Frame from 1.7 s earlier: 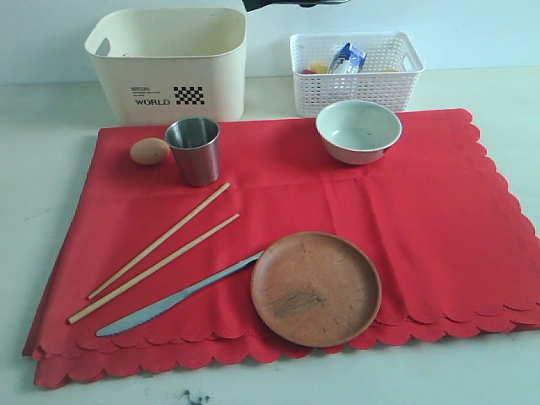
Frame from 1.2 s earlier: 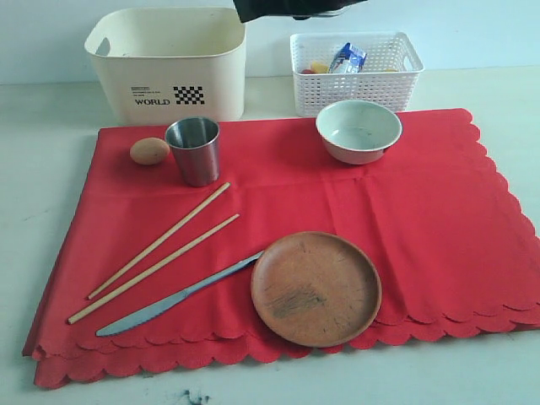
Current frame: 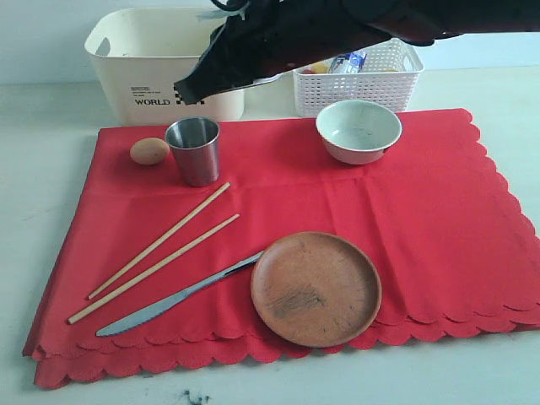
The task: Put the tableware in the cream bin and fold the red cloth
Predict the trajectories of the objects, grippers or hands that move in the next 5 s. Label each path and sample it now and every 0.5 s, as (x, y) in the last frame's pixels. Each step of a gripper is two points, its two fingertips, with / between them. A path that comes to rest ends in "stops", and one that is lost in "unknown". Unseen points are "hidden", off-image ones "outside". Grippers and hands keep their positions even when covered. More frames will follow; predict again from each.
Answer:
brown egg: (149, 151) hidden hidden hidden (149, 151) (149, 151) (149, 151) (149, 151) (153, 152) (166, 154) (176, 154)
steel cup: (194, 151) (194, 151) (194, 151) (194, 151) (194, 151) (194, 151) (194, 151) (194, 151) (198, 151) (204, 151) (207, 151)
robot's right gripper: (205, 64)/(205, 64) (155, 111)/(155, 110) (148, 104)/(148, 104) (151, 124)/(151, 124) (109, 123)/(109, 123) (148, 133)/(148, 132) (113, 133)/(133, 112) (115, 160)/(144, 126) (129, 161)/(153, 130) (142, 145)/(144, 143) (148, 142)/(148, 142)

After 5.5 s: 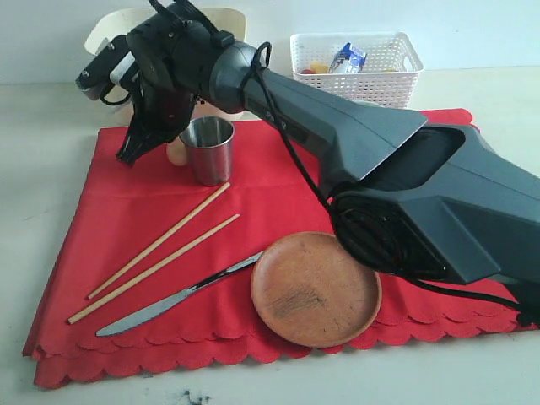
brown egg: (180, 152) (180, 152) (180, 156) (169, 133) (167, 102) (175, 68) (229, 84) (299, 85) (404, 36) (383, 49) hidden
steel cup: (208, 150) (216, 149) (231, 150) stops
robot's right gripper: (163, 136)/(164, 136) (159, 146)/(180, 126) (164, 168)/(187, 143) (157, 164)/(179, 142) (145, 101)/(172, 78) (149, 76)/(180, 59) (172, 56)/(203, 42) (278, 97)/(308, 82) (385, 35)/(419, 28) (364, 43)/(394, 41) (357, 38)/(399, 35)

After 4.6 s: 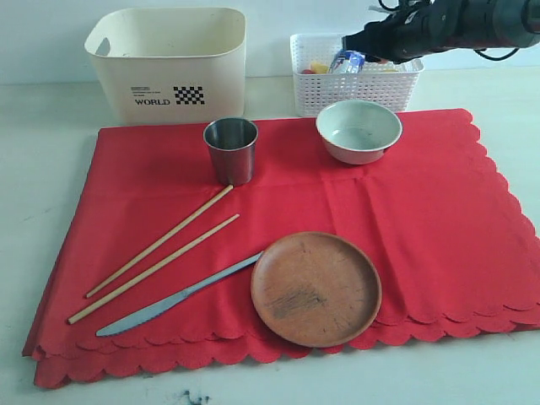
white ceramic bowl: (359, 132) (359, 132) (359, 132) (359, 132) (359, 132) (359, 132) (359, 132) (358, 132) (327, 81) (288, 20) (234, 2)
robot's right gripper: (363, 48)/(392, 45) (356, 38)/(400, 35) (364, 41)/(398, 38) (394, 42)/(399, 41) (407, 101)/(407, 101) (381, 125)/(415, 121) (379, 134)/(407, 131) (386, 127)/(391, 127) (363, 82)/(366, 82) outside outside

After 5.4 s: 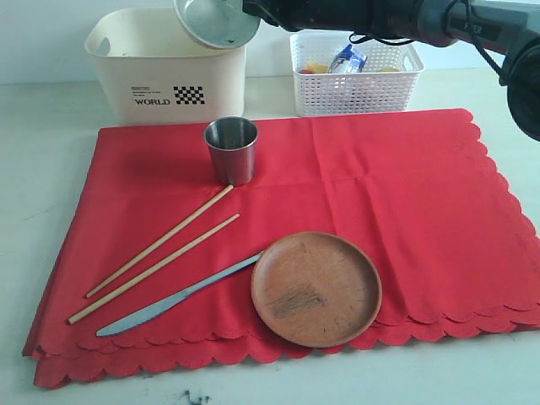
steel cup: (231, 150) (231, 150) (231, 150) (231, 150) (231, 150) (232, 150) (235, 150) (238, 154) (238, 155) (231, 90) (208, 60)
robot's right gripper: (248, 4)/(250, 5) (245, 2)/(252, 4) (241, 12)/(261, 14) (283, 54)/(298, 54) (237, 120)/(253, 110) (239, 123)/(256, 111) (244, 141)/(257, 132) (248, 137)/(250, 136) (248, 138)/(249, 137) (242, 75)/(244, 74) outside

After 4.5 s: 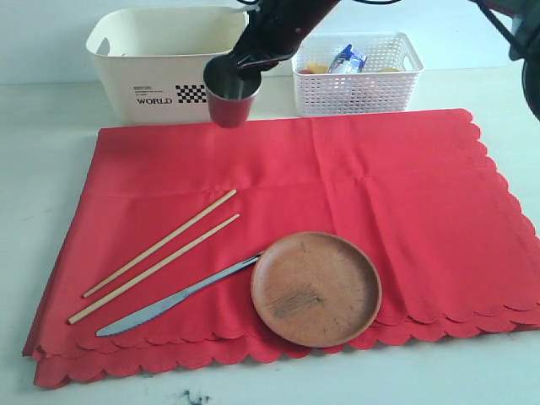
steel cup: (231, 90) (208, 60) (185, 30) (162, 0) hidden hidden hidden hidden (176, 65) (214, 211) (227, 228)
wooden chopstick: (159, 243) (159, 243) (159, 243) (159, 243) (159, 243) (159, 243) (159, 243) (159, 243) (159, 243) (163, 245) (170, 251)
wooden chopstick: (154, 268) (154, 268) (154, 268) (154, 268) (154, 268) (154, 268) (154, 268) (154, 268) (154, 268) (161, 271) (167, 279)
robot's right gripper: (242, 75)/(244, 74) outside outside outside outside outside outside outside outside outside (210, 76)/(211, 76)

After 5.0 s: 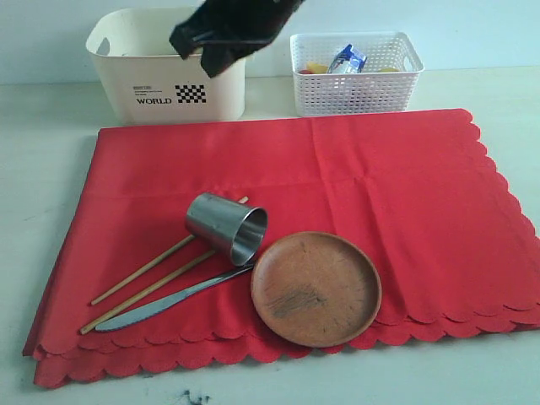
steel cup: (227, 228) (230, 225) (234, 210) (241, 152) (314, 0) (293, 10) (179, 2) hidden hidden (165, 47) hidden
robot's right gripper: (210, 76)/(211, 76) (204, 180)/(235, 153) (210, 239)/(243, 200) (214, 155)/(250, 120) outside (275, 7)/outside outside outside outside outside outside/(151, 8)

